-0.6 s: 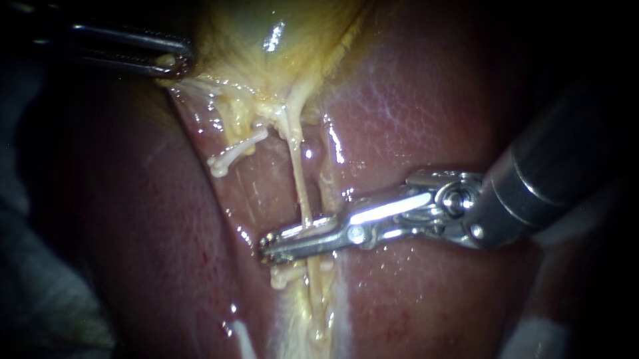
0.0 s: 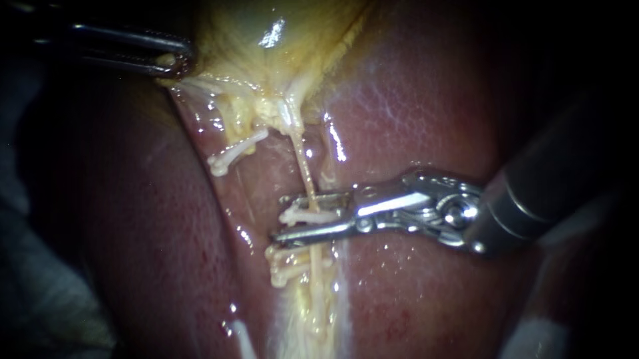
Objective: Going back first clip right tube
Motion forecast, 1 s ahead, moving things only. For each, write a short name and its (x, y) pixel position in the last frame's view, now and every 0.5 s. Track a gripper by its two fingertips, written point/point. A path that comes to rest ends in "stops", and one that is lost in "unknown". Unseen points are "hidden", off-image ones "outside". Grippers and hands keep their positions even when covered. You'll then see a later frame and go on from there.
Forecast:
white surgical clip: (310, 215) (302, 223) (309, 228)
left gripper: (191, 49)/(184, 71) (190, 48)/(183, 70) (208, 60)/(200, 81)
right gripper: (283, 201)/(273, 239) (366, 171)/(367, 231) (384, 174)/(386, 239)

